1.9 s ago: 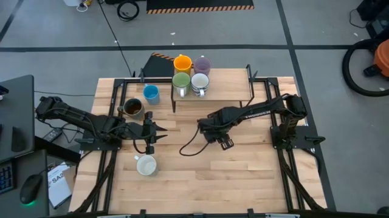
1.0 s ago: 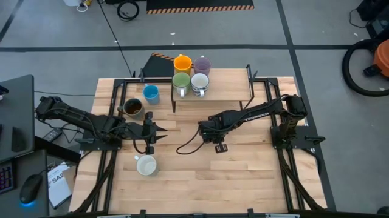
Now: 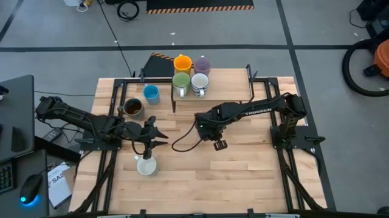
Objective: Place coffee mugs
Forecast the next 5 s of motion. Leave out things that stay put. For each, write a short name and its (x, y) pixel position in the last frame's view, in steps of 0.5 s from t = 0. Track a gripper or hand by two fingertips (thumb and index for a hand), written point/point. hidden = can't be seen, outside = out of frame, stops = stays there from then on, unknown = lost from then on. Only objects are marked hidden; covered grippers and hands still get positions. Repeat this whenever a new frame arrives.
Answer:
robot's right gripper: (210, 139)/(210, 138) (218, 139)/(217, 137) (227, 123)/(226, 122) (230, 105)/(229, 103) (228, 83)/(228, 81) (226, 78)/(226, 76) (224, 79)/(224, 77) (225, 80)/(225, 78) (225, 80)/(225, 77) (224, 82)/(223, 76) (223, 79)/(222, 73)

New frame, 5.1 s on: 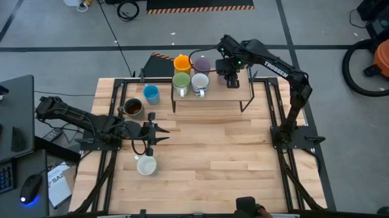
human hand: (253, 216)/(259, 208) (266, 217)/(270, 210) outside outside outside (272, 209)/(270, 196) (268, 209)/(266, 197) (272, 213)/(275, 202) outside outside outside
robot's left gripper: (170, 133)/(170, 137) (170, 133)/(170, 137) (170, 133)/(170, 137) (170, 133)/(170, 137) (170, 133)/(169, 138) (170, 133)/(169, 138) (170, 133)/(169, 137) (170, 133)/(169, 137) (168, 132)/(169, 136) (165, 145)/(165, 149) (158, 151)/(158, 155)
robot's right gripper: (224, 79)/(223, 73) (229, 74)/(229, 67) (240, 71)/(241, 64) (240, 75)/(241, 70) (236, 79)/(237, 74) (232, 77)/(233, 72) (228, 77)/(228, 72) (234, 78)/(235, 73) (230, 84)/(232, 78) (215, 112)/(216, 106) (204, 132)/(204, 126)

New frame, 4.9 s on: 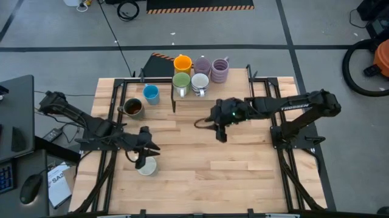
white and teal mug: (147, 166) (147, 166) (147, 166) (147, 166) (147, 166) (149, 165) (155, 161) (171, 153) (184, 145) (191, 141) (196, 138)
robot's left gripper: (161, 150)/(161, 154) (150, 163)/(150, 167) (145, 175)/(145, 179) (145, 174)/(145, 180) (151, 173)/(152, 179) (152, 171)/(153, 176) (156, 171)/(156, 172) (170, 164)/(170, 165) (181, 153)/(180, 154) (185, 146)/(185, 147) (191, 144)/(191, 144)
robot's right gripper: (205, 128)/(205, 122) (198, 140)/(198, 132) (191, 149)/(191, 142) (191, 149)/(192, 142) (192, 149)/(192, 142) (193, 149)/(193, 142) (200, 143)/(201, 136) (213, 139)/(214, 132) (213, 137)/(214, 130) (213, 139)/(214, 132) (213, 143)/(215, 135)

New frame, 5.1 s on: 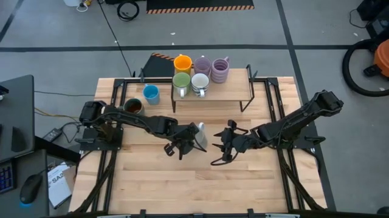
white and teal mug: (197, 137) (196, 136) (195, 135) (194, 135) (195, 134) (196, 135) (196, 135) (196, 135) (197, 135) (201, 133) (209, 129)
robot's left gripper: (191, 144)/(190, 144) (191, 143)/(190, 144) (191, 143)/(190, 144) (193, 142)/(191, 145) (193, 141)/(190, 146) (183, 142)/(181, 147) (172, 142)/(171, 148) (167, 146)/(167, 152) stops
robot's right gripper: (212, 144)/(214, 136) (206, 147)/(209, 137) (204, 150)/(206, 138) (205, 151)/(207, 139) (203, 152)/(205, 139) (201, 153)/(203, 140) (192, 150)/(193, 138) (192, 146)/(193, 137) (196, 146)/(196, 140) (201, 144)/(201, 142) (207, 141)/(207, 139)

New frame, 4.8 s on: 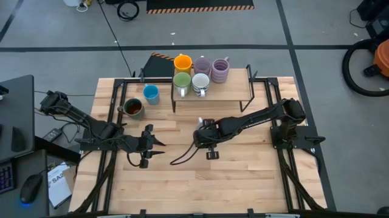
white and teal mug: (205, 131) (216, 125) (227, 117) (236, 99) (242, 84) (242, 74) (242, 70) stops
robot's left gripper: (166, 146)/(165, 152) (166, 146)/(165, 152) (166, 146)/(166, 152) (167, 143)/(167, 149) (167, 143)/(167, 149) (167, 143)/(167, 149) (168, 140)/(168, 146) (169, 136)/(169, 142) stops
robot's right gripper: (204, 142)/(204, 140) (214, 139)/(214, 137) (229, 130)/(229, 128) (236, 109)/(236, 107) (242, 95)/(242, 94) (242, 84)/(242, 82) (241, 79)/(241, 77) (239, 78)/(239, 77) (239, 77)/(239, 75) (240, 78)/(240, 74) (238, 75)/(239, 70)

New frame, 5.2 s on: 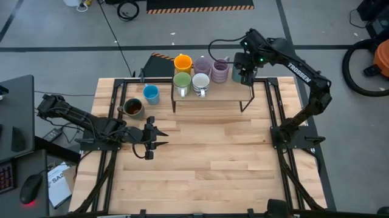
blue mug: (151, 94) (151, 94) (151, 94) (151, 94) (151, 94) (151, 94) (151, 94) (151, 94) (150, 96) (159, 113) (173, 140)
robot's left gripper: (169, 136)/(169, 142) (168, 138)/(169, 143) (155, 121)/(157, 126) (152, 103)/(154, 108) (153, 95)/(155, 100) (152, 94)/(154, 98) (153, 99)/(154, 103) (154, 101)/(154, 102) (154, 95)/(154, 96) (156, 124)/(156, 125) (168, 148)/(168, 149)
robot's right gripper: (238, 75)/(239, 69) (237, 75)/(238, 69) (233, 78)/(235, 70) (227, 94)/(229, 86) (225, 110)/(226, 102) (223, 124)/(224, 116) (220, 133)/(221, 125) (219, 140)/(220, 132) (220, 142)/(221, 134) (218, 145)/(219, 137) (212, 148)/(213, 141)

